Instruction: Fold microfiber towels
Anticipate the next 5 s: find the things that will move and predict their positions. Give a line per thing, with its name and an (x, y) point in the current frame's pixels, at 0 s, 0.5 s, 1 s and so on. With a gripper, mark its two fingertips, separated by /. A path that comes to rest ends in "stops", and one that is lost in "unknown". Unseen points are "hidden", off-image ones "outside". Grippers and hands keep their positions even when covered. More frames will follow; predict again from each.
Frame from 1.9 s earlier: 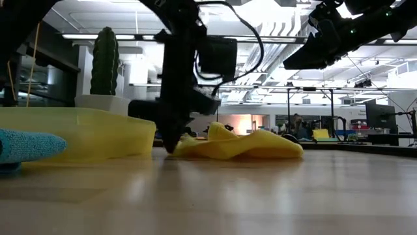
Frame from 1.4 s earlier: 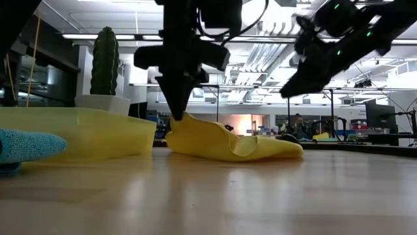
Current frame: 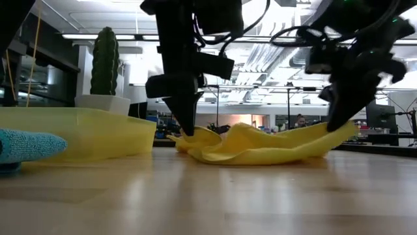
yellow microfiber towel: (261, 146) (279, 146) (288, 151) (288, 151) (289, 150) (289, 143) (275, 117) (250, 87) (248, 90) (251, 108) (255, 120)
robot's left gripper: (191, 135)/(191, 135) (196, 135)/(196, 135) (197, 135)/(197, 135) (198, 135)/(198, 135) (198, 135)/(198, 135) (198, 135)/(198, 135) (209, 75)/(209, 75) (194, 40)/(194, 40) (189, 46)/(189, 46) (189, 73)/(189, 73) (192, 88)/(192, 88)
robot's right gripper: (332, 131)/(331, 131) (341, 123)/(334, 125) (304, 120)/(299, 119) (310, 146)/(307, 145) (316, 147)/(312, 148) (311, 117)/(311, 118) (304, 54)/(304, 54) (297, 31)/(297, 31) (303, 48)/(303, 48) (308, 77)/(308, 77) (314, 86)/(314, 86)

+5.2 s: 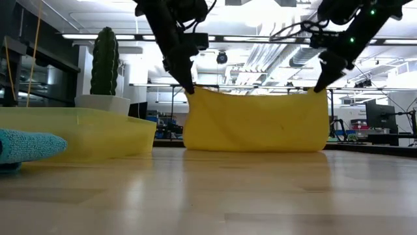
yellow microfiber towel: (256, 123) (258, 126) (259, 127) (259, 127) (259, 128) (257, 128) (259, 129) (250, 134) (247, 136) (251, 140) (256, 144)
robot's left gripper: (191, 93)/(191, 93) (194, 96)/(194, 96) (201, 93)/(201, 93) (205, 91)/(205, 91) (210, 95)/(210, 95) (220, 91)/(220, 91) (201, 105)/(201, 105) (185, 113)/(185, 113) (184, 112)/(184, 112) (181, 115)/(183, 116) (182, 105)/(188, 106)
robot's right gripper: (316, 92)/(316, 92) (318, 99)/(318, 99) (318, 95)/(318, 95) (318, 95)/(318, 95) (317, 95)/(317, 95) (307, 87)/(307, 87) (308, 102)/(308, 102) (302, 121)/(302, 121) (302, 125)/(302, 125) (304, 124)/(304, 124) (290, 115)/(299, 115)

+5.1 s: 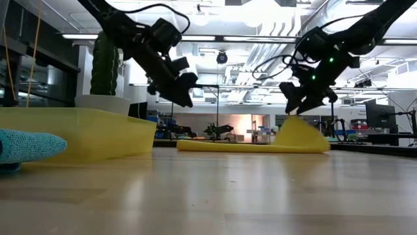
yellow microfiber towel: (257, 145) (254, 148) (254, 148) (254, 148) (251, 148) (240, 148) (233, 148) (234, 148) (235, 148) (239, 148) (255, 148)
robot's left gripper: (185, 103)/(191, 104) (189, 108)/(195, 109) (186, 128)/(190, 128) (193, 126)/(193, 126) (191, 147)/(191, 147) (172, 148)/(172, 148) (179, 124)/(179, 124) (181, 123)/(182, 124) (182, 122)/(183, 124) stops
robot's right gripper: (287, 112)/(297, 112) (302, 115)/(313, 115) (296, 113)/(307, 114) (294, 113)/(304, 115) (295, 118)/(304, 121) (298, 120)/(305, 124) (290, 114)/(297, 118) (281, 121)/(285, 125) (279, 138)/(279, 138) (293, 153)/(293, 153) (310, 156)/(310, 156)

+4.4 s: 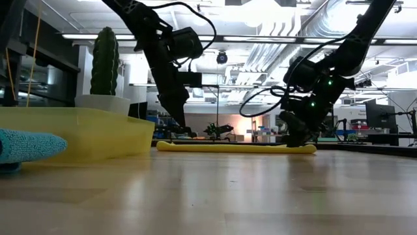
yellow microfiber towel: (236, 148) (252, 148) (268, 148) (268, 148) (268, 148) (268, 148) (266, 148) (261, 148) (257, 148) stops
robot's left gripper: (182, 122)/(183, 124) (184, 122)/(185, 124) (188, 118)/(189, 121) (209, 106)/(210, 107) (202, 120)/(201, 125) (198, 138)/(195, 143) (194, 146)/(191, 149) (179, 146)/(179, 146) (178, 146)/(178, 146) stops
robot's right gripper: (291, 153)/(291, 153) (306, 156)/(306, 156) (317, 146)/(317, 146) (295, 113)/(295, 113) (279, 97)/(279, 97) (279, 97)/(279, 97) (279, 97)/(279, 97) (291, 110)/(291, 110) (296, 115)/(296, 115) stops

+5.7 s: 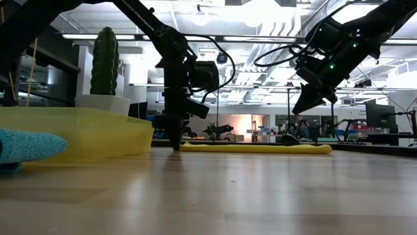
robot's right gripper: (294, 113)/(294, 113) (293, 112)/(293, 112) (293, 112)/(293, 112) (293, 112)/(293, 112) (284, 129)/(290, 130) (282, 130)/(288, 132) (282, 131)/(288, 133) (281, 130)/(288, 133) (281, 130)/(288, 133) (282, 144)/(290, 146) (276, 138)/(283, 142)

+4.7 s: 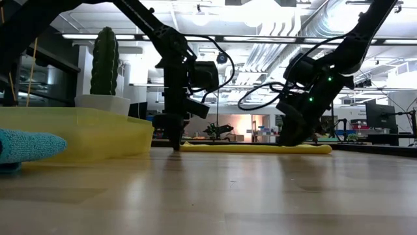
yellow microfiber towel: (255, 148) (255, 148) (248, 148) (247, 148) (246, 148) (248, 147) (250, 145) (250, 142) (249, 139) (247, 140) (245, 144)
robot's left gripper: (176, 147)/(176, 147) (175, 147)/(175, 147) (169, 148)/(169, 148) (168, 146)/(168, 146) (168, 146)/(168, 146) (168, 146)/(168, 146) (170, 130)/(170, 130) (187, 118)/(187, 118) (181, 128)/(181, 128) (181, 127)/(181, 127) (179, 138)/(179, 138)
robot's right gripper: (279, 146)/(287, 148) (279, 137)/(286, 141) (309, 144)/(315, 143) (316, 149)/(319, 147) (323, 156)/(323, 152) (326, 155)/(327, 154) (337, 138)/(337, 138) (325, 132)/(325, 132) (320, 131)/(320, 131) (312, 142)/(312, 142) (307, 143)/(307, 143)

